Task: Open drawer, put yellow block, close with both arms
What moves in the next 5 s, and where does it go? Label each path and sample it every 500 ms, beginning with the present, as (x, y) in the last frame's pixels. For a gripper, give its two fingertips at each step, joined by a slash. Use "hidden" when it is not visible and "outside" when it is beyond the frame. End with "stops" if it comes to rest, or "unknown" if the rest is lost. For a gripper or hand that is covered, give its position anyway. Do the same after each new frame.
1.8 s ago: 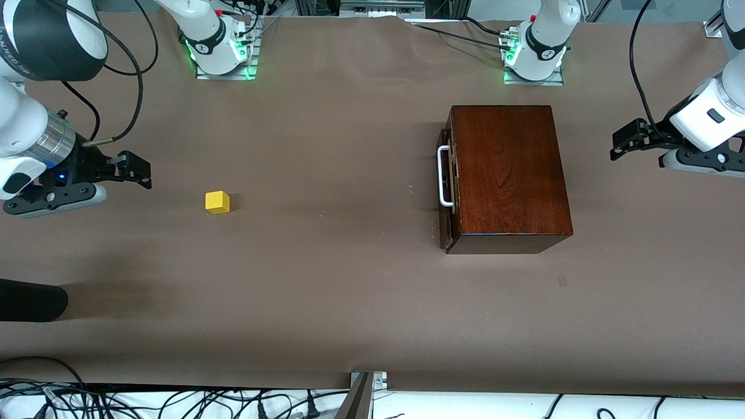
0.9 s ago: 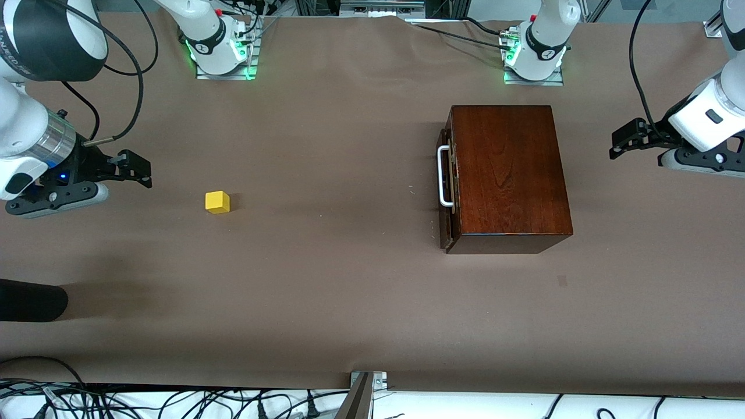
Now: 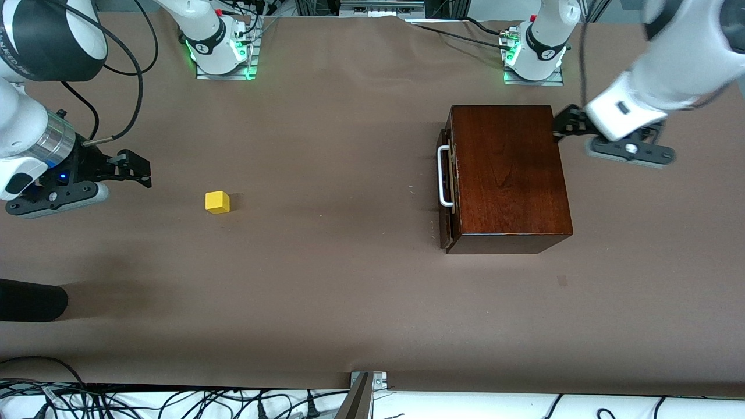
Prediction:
wooden drawer with white handle: (494, 177) (494, 177) (494, 177) (494, 177) (493, 177) (488, 177) (479, 177) (468, 177) (455, 177) stops
robot's left gripper: (561, 136)/(605, 144) (467, 138)/(509, 143) (425, 159)/(462, 161) (413, 162)/(448, 164) (413, 164)/(445, 165) (406, 166)/(438, 166) (394, 168)/(425, 168) (383, 167)/(414, 167) (372, 162)/(403, 162) (368, 160)/(399, 160) (382, 157)/(420, 157)
robot's right gripper: (102, 196)/(148, 185) (102, 196)/(148, 185) (101, 196)/(147, 185) (101, 196)/(147, 185) (101, 196)/(147, 185) (101, 196)/(147, 185) (103, 191)/(148, 180) (115, 193)/(158, 182) (150, 200)/(187, 193) (180, 203)/(212, 198) (192, 208)/(223, 204)

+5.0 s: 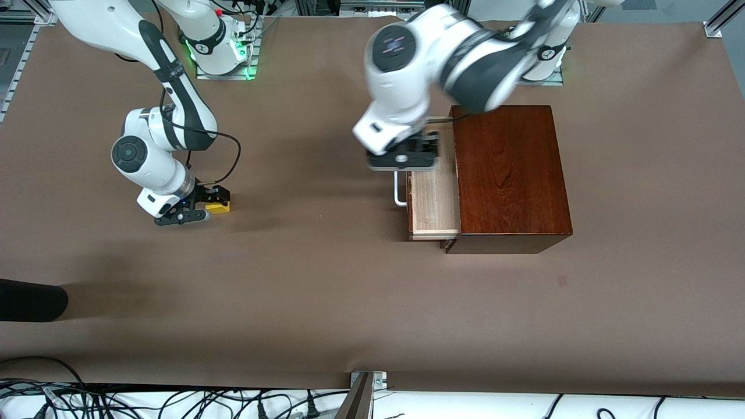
yellow block: (218, 203) (223, 204) (227, 205) (252, 200) (333, 163) (400, 133) (419, 134) (429, 138) (426, 145) (427, 149) (427, 153)
robot's left gripper: (388, 156)/(427, 156) (494, 161)/(539, 166) (572, 165)/(618, 170) (601, 167)/(646, 172) (606, 167)/(651, 170) (608, 167)/(653, 170) (611, 171)/(657, 174) (616, 176)/(663, 179) stops
robot's right gripper: (193, 208)/(223, 204) (206, 204)/(231, 201) (214, 206)/(231, 203) (239, 201)/(258, 192) (320, 168)/(336, 153) (395, 142)/(402, 126) (426, 148)/(425, 132) (427, 149)/(424, 134) (424, 155)/(421, 139) (424, 158)/(421, 142) (426, 163)/(423, 147)

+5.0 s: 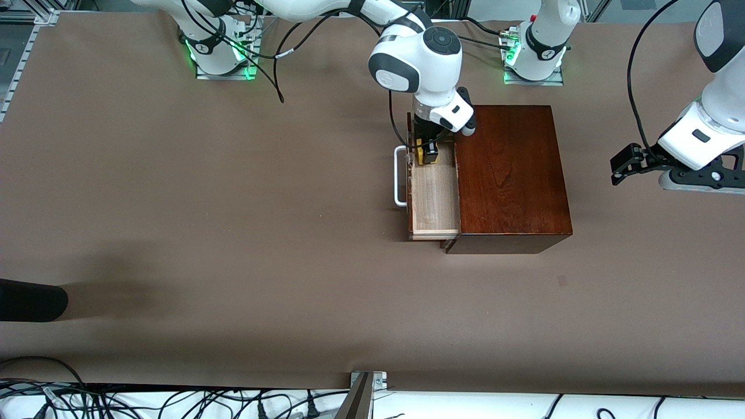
wooden drawer with white handle: (449, 177) (449, 177) (449, 177) (449, 177) (449, 177) (449, 177) (458, 177) (472, 177) (485, 177) (492, 177) (494, 177)
robot's left gripper: (618, 178)/(666, 182) (617, 175)/(665, 178) (613, 169)/(660, 178) (548, 145)/(580, 176) (456, 109)/(472, 146) (403, 140)/(404, 176) (381, 152)/(374, 183) (408, 147)/(403, 179) (432, 149)/(429, 181) (441, 152)/(438, 184) (446, 146)/(445, 182)
robot's right gripper: (426, 162)/(423, 147) (426, 169)/(423, 148) (420, 174)/(420, 145) (346, 195)/(363, 160) (204, 179)/(245, 143) (97, 142)/(148, 115) (78, 152)/(128, 135) (84, 145)/(133, 132) stops

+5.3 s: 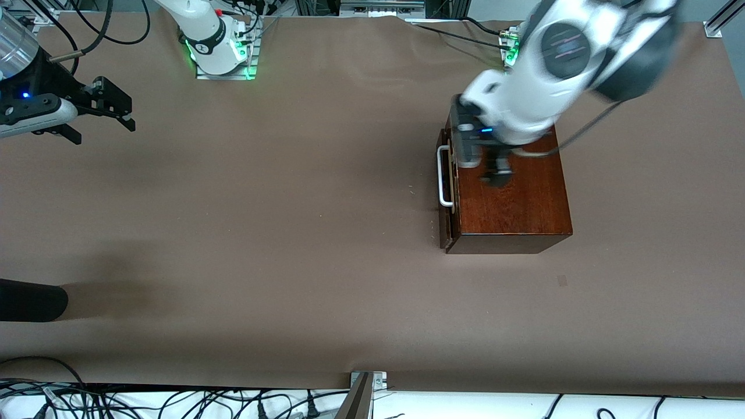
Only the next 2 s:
robot's left gripper: (480, 142)/(486, 181) (572, 152)/(602, 188) (622, 163)/(667, 179) (608, 159)/(653, 166) (611, 155)/(657, 161)

